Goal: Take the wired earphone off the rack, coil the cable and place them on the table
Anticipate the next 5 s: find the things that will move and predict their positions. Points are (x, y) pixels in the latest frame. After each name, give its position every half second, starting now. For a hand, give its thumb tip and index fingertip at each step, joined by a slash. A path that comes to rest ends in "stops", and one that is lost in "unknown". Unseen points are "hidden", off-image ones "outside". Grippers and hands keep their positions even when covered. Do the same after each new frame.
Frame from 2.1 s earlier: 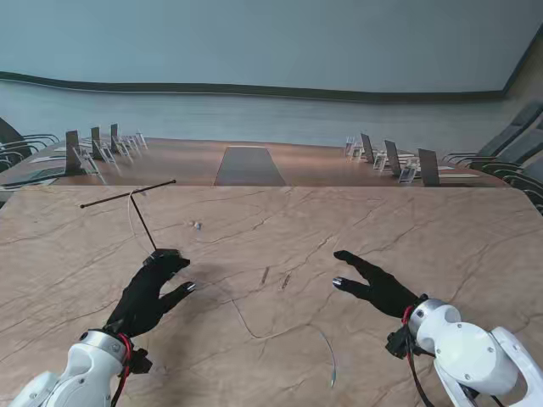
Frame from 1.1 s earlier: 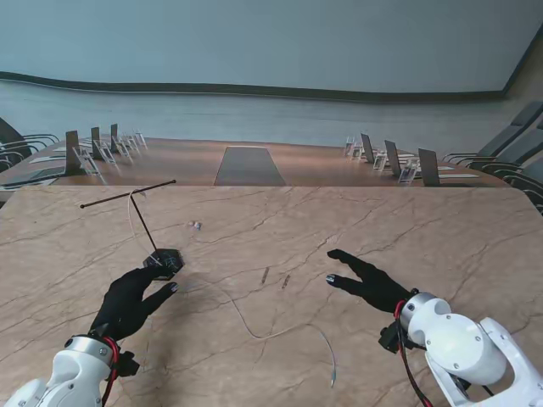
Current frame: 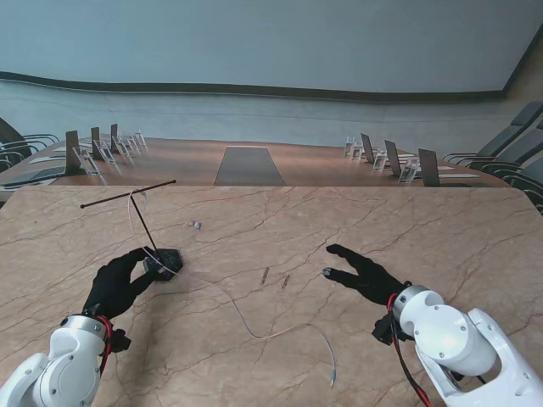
left robot hand: (163, 270)/(149, 249) (164, 262)/(159, 247) (166, 254)/(168, 246) (168, 249)/(176, 245) (172, 249)/(179, 250) (180, 255)/(188, 257) (185, 266)/(193, 269) (188, 279)/(196, 282) (195, 290)/(202, 294) (202, 300)/(210, 304) (211, 307)/(219, 312)
right robot hand: (323, 271)/(327, 248) (323, 270)/(326, 248) (324, 270)/(327, 248) (325, 271)/(327, 249) (326, 272)/(327, 251) (324, 273)/(326, 252) (315, 270)/(316, 249) (303, 267)/(302, 246) (278, 261)/(276, 243) (252, 255)/(248, 240) (224, 248)/(220, 236)

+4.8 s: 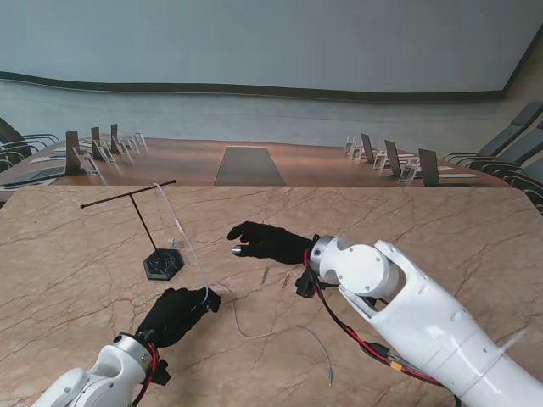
left robot hand: (209, 305)/(216, 310) (216, 310)/(223, 316) (222, 315)/(229, 321) (225, 317)/(232, 324) (225, 317)/(232, 324) (224, 318)/(231, 325) (223, 320)/(230, 326) (219, 319)/(227, 326) (223, 325)/(221, 305) (213, 315)/(210, 293) (203, 298)/(201, 280)
right robot hand: (232, 250)/(227, 237) (208, 242)/(204, 233) (194, 242)/(191, 232) (185, 243)/(181, 235) (182, 251)/(177, 246) (182, 244)/(176, 241) (185, 242)/(182, 246) (188, 248)/(187, 254) (193, 255)/(192, 262) (199, 260)/(198, 267) (207, 270)/(207, 276)

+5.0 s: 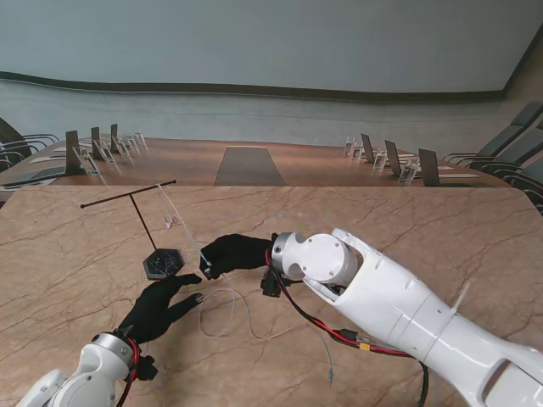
white wired earphones: (235, 293) (233, 295) (232, 297) (231, 299) (231, 299) (230, 297) (230, 295) (229, 293) (226, 290) stops
left robot hand: (203, 298)/(201, 280) (198, 281)/(199, 265) (199, 263)/(205, 250) (203, 247)/(212, 235) (205, 234)/(216, 223) (201, 222)/(214, 210) (197, 210)/(212, 196) (192, 204)/(208, 189) (189, 200)/(205, 184) (187, 199)/(204, 182) (182, 192)/(200, 174)
right robot hand: (207, 270)/(207, 276) (211, 280)/(210, 286) (212, 293)/(210, 296) (212, 300)/(210, 303) (211, 301)/(208, 303) (209, 300)/(206, 300) (208, 299)/(203, 297) (205, 300)/(198, 296) (194, 298)/(187, 294) (188, 298)/(185, 294) (192, 293)/(187, 289)

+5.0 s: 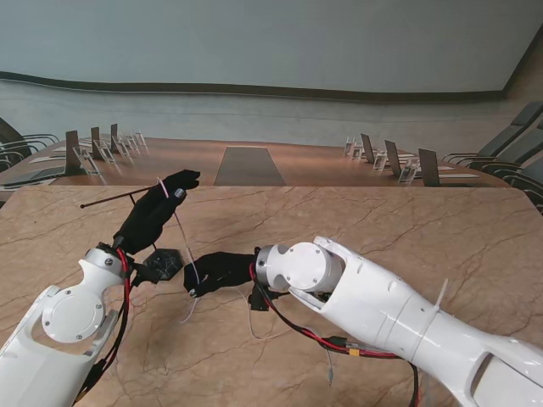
white wired earphones: (226, 287) (225, 284) (225, 281) (226, 279) (226, 275) (227, 272) (228, 268) (232, 266) (242, 269) (253, 281) (265, 288)
left robot hand: (182, 192)/(200, 174) (175, 183)/(195, 166) (169, 176)/(190, 158) (170, 169)/(190, 153) (172, 159)/(191, 145) (171, 152)/(191, 139) (173, 147)/(195, 133) (180, 145)/(204, 130) (205, 159)/(228, 143) (238, 184)/(259, 170) (266, 199)/(285, 187)
right robot hand: (192, 293)/(187, 289) (192, 290)/(187, 286) (192, 288)/(187, 284) (194, 285)/(189, 281) (197, 283)/(192, 279) (198, 281)/(194, 278) (200, 280)/(196, 275) (203, 279)/(199, 275) (214, 284)/(210, 280) (236, 294)/(233, 290) (253, 292)/(249, 282)

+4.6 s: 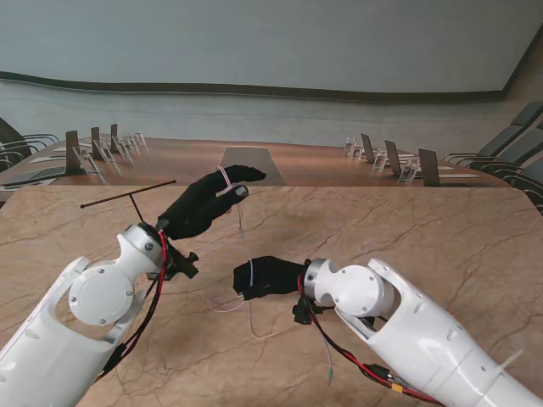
white wired earphones: (255, 284) (267, 289) (279, 295) (289, 297) (293, 296) (292, 295) (291, 295) (292, 293) (294, 293) (298, 295) (300, 294)
left robot hand: (245, 190)/(266, 176) (272, 202)/(290, 190) (298, 214)/(314, 205) (313, 217)/(327, 211) (315, 217)/(329, 212) (312, 213)/(327, 208) (311, 210)/(326, 205) (313, 208)/(329, 201) (317, 210)/(334, 202) (324, 216)/(342, 209) (327, 223)/(344, 217)
right robot hand: (241, 296)/(238, 292) (257, 291)/(252, 279) (273, 287)/(266, 266) (279, 277)/(273, 258) (286, 265)/(280, 260) (295, 261)/(285, 266) (299, 261)/(288, 271) (297, 265)/(288, 274) (297, 266)/(290, 275) (306, 259)/(300, 268) (313, 248)/(306, 252)

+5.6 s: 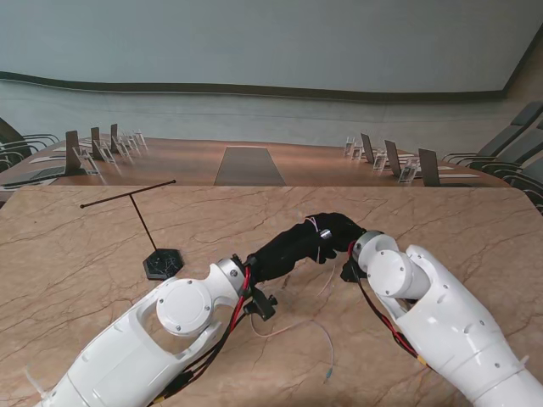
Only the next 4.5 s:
white wired earphones: (301, 292) (303, 290) (308, 286) (313, 285) (318, 287) (322, 286) (323, 284) (315, 285) (299, 286) (292, 279)
left robot hand: (329, 232)/(344, 227) (326, 237)/(340, 250) (321, 240)/(338, 249) (314, 235)/(330, 246) (308, 226)/(324, 237) (302, 214)/(320, 225) (295, 202)/(315, 212) (294, 198)/(317, 202) (294, 196)/(318, 203) (295, 193)/(320, 198)
right robot hand: (321, 231)/(311, 226) (321, 218)/(313, 217) (324, 203)/(317, 210) (322, 200)/(314, 211) (319, 211)/(310, 217) (318, 218)/(308, 212) (318, 222)/(310, 202) (317, 231)/(307, 200) (310, 247)/(313, 208) (309, 272)/(309, 233)

